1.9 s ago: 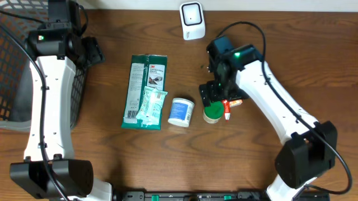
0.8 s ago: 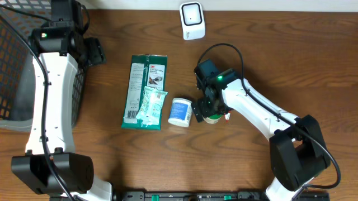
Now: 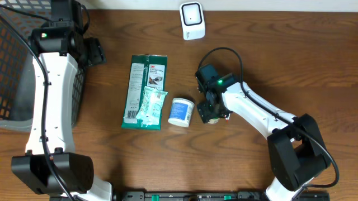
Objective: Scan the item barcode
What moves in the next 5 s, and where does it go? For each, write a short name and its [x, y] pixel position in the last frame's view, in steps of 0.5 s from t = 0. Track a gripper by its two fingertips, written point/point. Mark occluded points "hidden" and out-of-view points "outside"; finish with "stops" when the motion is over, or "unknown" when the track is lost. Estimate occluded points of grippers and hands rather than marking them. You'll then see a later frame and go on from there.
small jar with green lid: [213, 112] [214, 109] [212, 50] hidden hidden [187, 4] hidden hidden [294, 51] [317, 85] [311, 98]
robot's right gripper: [205, 117]/[222, 111] [207, 113]/[222, 107] [201, 59]/[220, 52] outside outside outside outside outside [285, 50]/[306, 53] [309, 81]/[325, 89] [303, 93]/[319, 103]

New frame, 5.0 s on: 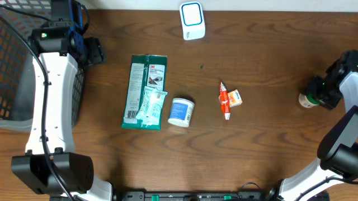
white tub with blue label: [181, 112] [181, 112] [181, 112] [181, 112] [181, 112] [181, 112] [181, 112] [181, 112] [181, 112] [188, 101] [196, 87]
robot's right gripper: [303, 93]/[319, 103] [303, 89]/[326, 103] [294, 65]/[316, 80] [212, 62]/[236, 68] [169, 85]/[197, 90] [170, 99]/[196, 104] [169, 106]/[194, 111] [170, 107]/[195, 111] [172, 109]/[191, 112] [175, 110]/[193, 111] [184, 89]/[204, 88]

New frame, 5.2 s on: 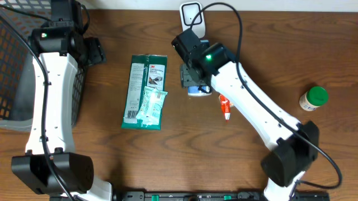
white tub with blue label: [199, 81] [196, 78] [194, 75] [191, 79] [186, 86] [184, 88] stops
robot's right gripper: [189, 77]/[210, 76] [172, 75]/[192, 74] [184, 76]/[202, 76] [181, 84]/[199, 84] [174, 90]/[196, 85] [173, 88]/[196, 80] [198, 75]/[225, 61] [191, 72]/[215, 56] [177, 82]/[196, 71] [176, 88]/[193, 78] [174, 91]/[194, 82]

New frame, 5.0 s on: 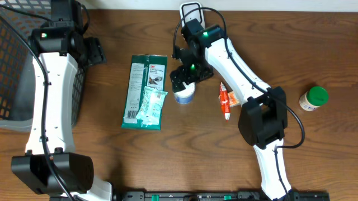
white tub with blue label: [183, 90] [182, 91] [180, 92] [180, 92] [180, 92] [180, 92] [182, 91] [198, 70] hidden hidden hidden
robot's right gripper: [174, 91]/[194, 82] [172, 98]/[194, 91] [173, 106]/[195, 99] [173, 88]/[193, 70] [170, 96]/[184, 75] [174, 98]/[185, 80] [175, 96]/[187, 81] [193, 71]/[214, 62] [195, 44]/[218, 40] outside/[226, 4] outside

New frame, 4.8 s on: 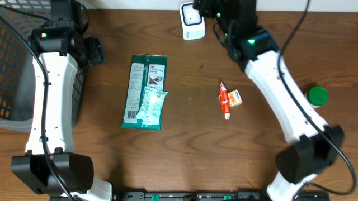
small jar with green lid: [313, 99] [313, 99] [313, 99] [313, 99] [313, 99] hidden hidden hidden [324, 99] stops
white tub with blue label: hidden hidden [200, 6] [198, 5] [209, 17] [238, 47] [267, 78] [288, 96] [297, 96] [301, 96] [302, 97]
robot's right gripper: outside outside outside/[208, 4] [191, 1]/[206, 6] [195, 3]/[212, 7] [262, 37]/[286, 42] [280, 81]/[301, 89] [282, 95]/[302, 102] [293, 90]/[314, 99] [288, 75]/[314, 84] [244, 72]/[266, 77]

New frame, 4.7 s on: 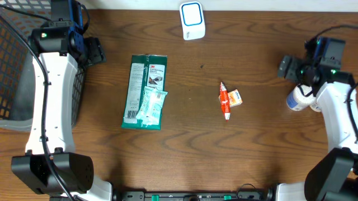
red stick sachet: [225, 101] hidden hidden hidden [221, 102] [207, 105] [206, 105] [206, 105] [206, 105] [211, 106] [210, 108]
small orange box: [231, 99] hidden hidden hidden hidden hidden [229, 110] hidden hidden hidden hidden
robot's right gripper: [277, 64]/[302, 72] [223, 86]/[246, 88] [199, 111]/[224, 107] [204, 104]/[230, 100] [206, 104]/[231, 102] [180, 113]/[202, 108] [186, 104]/[209, 98] [198, 115]/[218, 110] [202, 112]/[216, 108] [212, 108]/[213, 108] [214, 113]/[214, 113]

